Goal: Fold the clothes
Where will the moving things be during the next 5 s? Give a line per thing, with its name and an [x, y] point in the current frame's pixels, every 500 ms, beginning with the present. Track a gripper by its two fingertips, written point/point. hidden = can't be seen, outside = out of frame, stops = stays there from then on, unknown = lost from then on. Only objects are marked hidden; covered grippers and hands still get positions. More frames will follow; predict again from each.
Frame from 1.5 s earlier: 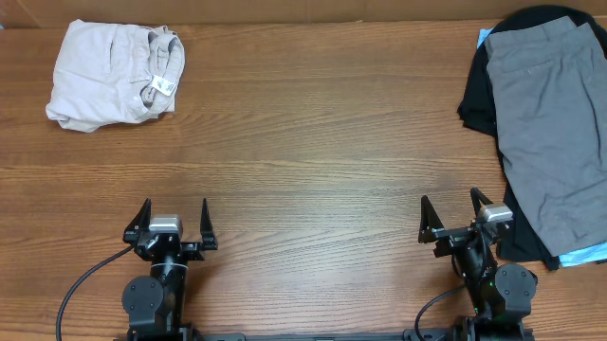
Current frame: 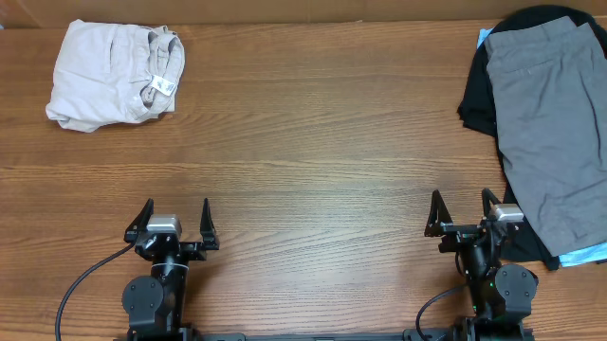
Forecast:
grey shorts: [556, 133] [556, 133] [556, 133] [556, 133] [556, 133] [556, 133] [556, 133] [557, 132] [525, 146] [450, 169] [374, 188]
robot's left gripper: [153, 201]/[205, 200] [140, 193]/[196, 192] [143, 97]/[198, 98] [168, 65]/[213, 58] [181, 54]/[218, 39] [212, 80]/[247, 65] [220, 80]/[261, 73] [218, 80]/[259, 73] [216, 78]/[257, 71] [174, 98]/[215, 85] [170, 104]/[212, 94]
robot's right gripper: [435, 192]/[482, 190] [443, 150]/[493, 144] [435, 84]/[483, 80] [520, 51]/[565, 66] [493, 107]/[533, 120] [500, 127]/[539, 135] [491, 150]/[522, 157] [523, 157]/[529, 160] [523, 134]/[523, 134] [385, 141]/[385, 141] [334, 139]/[366, 134]

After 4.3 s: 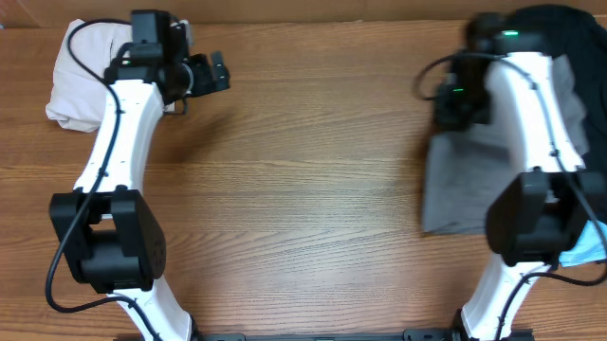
grey shorts: [501, 156] [375, 189] [374, 187] [374, 187] [373, 187] [360, 188] [317, 195] [308, 199] [308, 199] [308, 199] [310, 190]
robot's left gripper: [188, 85]/[229, 73] [169, 99]/[211, 89] [196, 102]/[239, 96] [206, 101]/[249, 95] [207, 101]/[246, 94] [149, 69]/[197, 59] [98, 78]/[147, 64] [116, 70]/[161, 58] [249, 79]/[289, 92] [260, 91]/[294, 102] [284, 98]/[284, 98]
robot's right gripper: [444, 129]/[444, 129] [315, 176]/[325, 173] [418, 94]/[450, 100] [415, 114]/[434, 117] [419, 110]/[420, 110] [318, 90]/[318, 90] [209, 190]/[209, 190] [249, 158]/[281, 146] [408, 76]/[445, 85] [417, 96]/[446, 103] [416, 106]/[441, 112]

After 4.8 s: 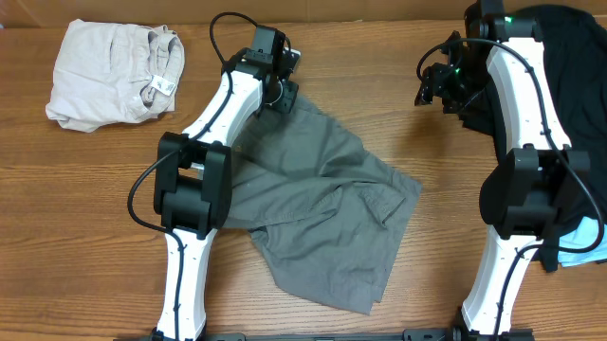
grey shorts: [308, 199] [313, 176] [303, 112] [299, 112] [295, 111] [281, 91] [292, 130] [305, 144] [306, 135] [307, 139] [306, 142]
robot's left gripper: [281, 96]/[287, 98] [276, 51]/[276, 51] [267, 0]/[268, 0] outside outside outside [89, 21]/[89, 21] [173, 2]/[173, 2] [220, 31]/[220, 30] [180, 5]/outside [186, 5]/outside
robot's right gripper: [417, 104]/[443, 110] [409, 95]/[430, 101] [389, 97]/[413, 98] [380, 130]/[406, 129] [394, 140]/[394, 140] [487, 57]/[488, 57] [577, 128]/[577, 128] [491, 56]/[491, 56] [434, 63]/[434, 63] [420, 28]/[445, 32] [419, 63]/[458, 74]

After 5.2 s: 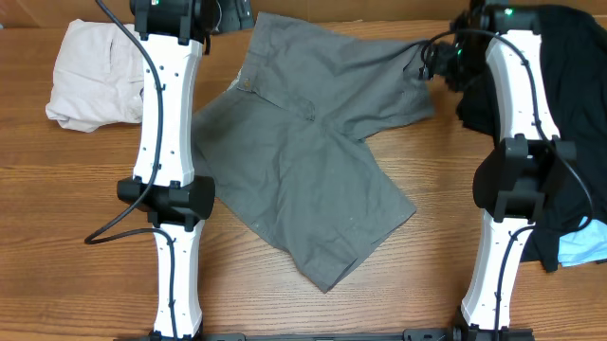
grey shorts: [305, 143] [306, 143] [310, 144] [311, 146] [311, 146] [311, 146] [311, 146] [321, 145] [342, 142] [350, 140] [349, 140]
robot's left gripper: [191, 25]/[240, 13] [199, 45]/[246, 31] [195, 52]/[243, 38] [174, 56]/[223, 42] [161, 27]/[216, 8] [197, 51]/[247, 36] [200, 57]/[248, 43] [196, 58]/[245, 44] [199, 67]/[246, 57] [223, 97]/[262, 95] [240, 116]/[263, 117]
robot's right gripper: [421, 81]/[448, 89] [420, 111]/[432, 116] [444, 139]/[446, 139] [454, 83]/[497, 100] [432, 148]/[473, 156] [400, 204]/[427, 211] [403, 213]/[420, 217] [420, 212]/[425, 213] [461, 183]/[464, 184] [455, 115]/[499, 130] [436, 110]/[482, 122]

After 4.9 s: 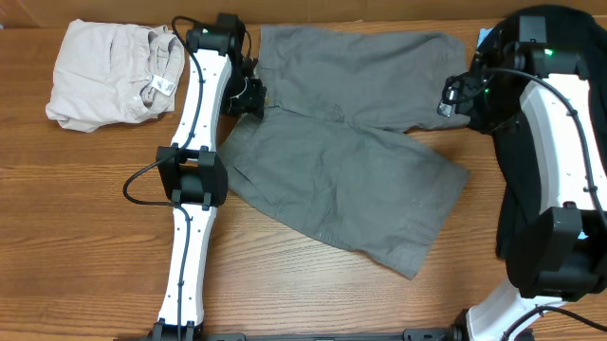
grey shorts: [350, 140] [347, 140] [331, 142] [325, 142] [319, 143] [313, 143] [313, 143] [313, 143] [313, 143] [313, 145] [316, 151]
robot's left gripper: [240, 115]/[263, 115] [236, 127]/[241, 125] [219, 129]/[221, 128] [156, 81]/[182, 76] [150, 55]/[219, 51] [124, 107]/[188, 85] [130, 187]/[156, 154] [166, 190]/[178, 172] [176, 185]/[184, 171] [183, 183]/[183, 183] [187, 195]/[187, 194]
robot's right gripper: [438, 111]/[483, 122] [413, 105]/[457, 113] [396, 99]/[440, 104] [393, 96]/[437, 103] [433, 83]/[489, 91] [476, 179]/[531, 212] [402, 202]/[442, 228] [383, 218]/[423, 240] [378, 224]/[416, 247] [360, 257]/[388, 269] [376, 276]/[377, 276]

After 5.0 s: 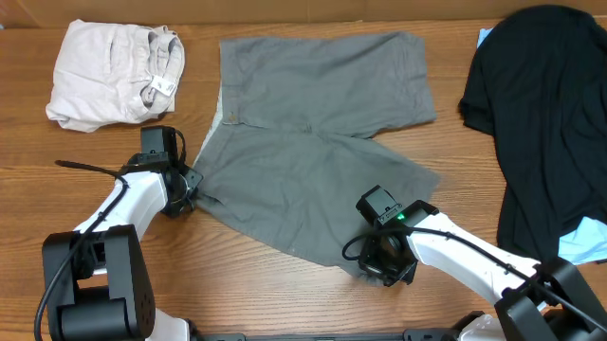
grey shorts: [316, 151] [313, 135] [307, 147] [304, 160] [305, 159] [302, 156] stops
robot's left gripper: [187, 195]/[187, 194] [179, 172]/[180, 172] [151, 153]/[152, 153] [163, 182]/[163, 182] [174, 169]/[174, 169] [160, 168]/[172, 155] [159, 139]/[190, 119] [236, 171]/[236, 171] [241, 166]/[241, 166] [241, 165]/[241, 165] [216, 130]/[250, 118]
robot's right gripper: [376, 276]/[377, 276] [416, 203]/[416, 203] [445, 178]/[445, 178] [418, 127]/[418, 127] [386, 98]/[386, 98] [369, 80]/[386, 80] [370, 81]/[398, 82] [343, 113]/[343, 113] [333, 122]/[333, 122] [331, 69]/[331, 69] [374, 82]/[405, 85]

